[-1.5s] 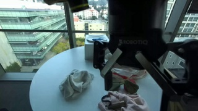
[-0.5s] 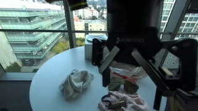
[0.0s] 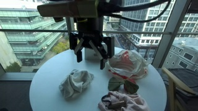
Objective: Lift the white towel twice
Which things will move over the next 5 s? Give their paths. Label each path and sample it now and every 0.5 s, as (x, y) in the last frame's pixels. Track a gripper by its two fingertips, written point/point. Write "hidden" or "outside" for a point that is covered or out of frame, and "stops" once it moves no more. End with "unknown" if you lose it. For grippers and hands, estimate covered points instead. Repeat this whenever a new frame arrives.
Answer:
white towel: (76, 83) (76, 83) (76, 83) (76, 83) (76, 83) (76, 83) (75, 84) (76, 77) (75, 52) (65, 23) (62, 25)
gripper: (103, 69)/(82, 62) (89, 66)/(74, 64) (92, 71)/(79, 69) (87, 77)/(76, 74) (84, 77)/(73, 74) (82, 80)/(71, 78) (79, 81)/(73, 80) (81, 64)/(74, 65) (78, 31)/(70, 34) outside outside

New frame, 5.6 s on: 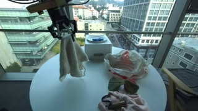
white towel: (72, 58) (73, 75) (74, 81) (74, 82) (75, 81) (75, 81) (75, 82) (75, 82) (75, 83) (74, 72) (71, 55)
gripper: (74, 40)/(66, 43) (76, 62)/(68, 64) (77, 78)/(70, 80) (80, 78)/(71, 80) (80, 73)/(68, 75) (80, 70)/(68, 72) (80, 73)/(75, 74) (77, 76)/(76, 76) (82, 74)/(81, 74) (79, 70)/(78, 70) (76, 45)/(75, 46)

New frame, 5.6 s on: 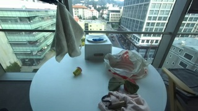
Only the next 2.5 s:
white towel: (68, 35) (69, 33) (63, 46) (64, 65) (64, 68) (63, 69)
small yellow tub with pink lid: (77, 71) (83, 77) (82, 75) (80, 73) (83, 76) (79, 72)
gripper: (65, 6)/(64, 7) (63, 4)/(62, 5) (60, 26)/(59, 27) (61, 50)/(60, 50) (62, 57)/(58, 58) (62, 44)/(52, 46)

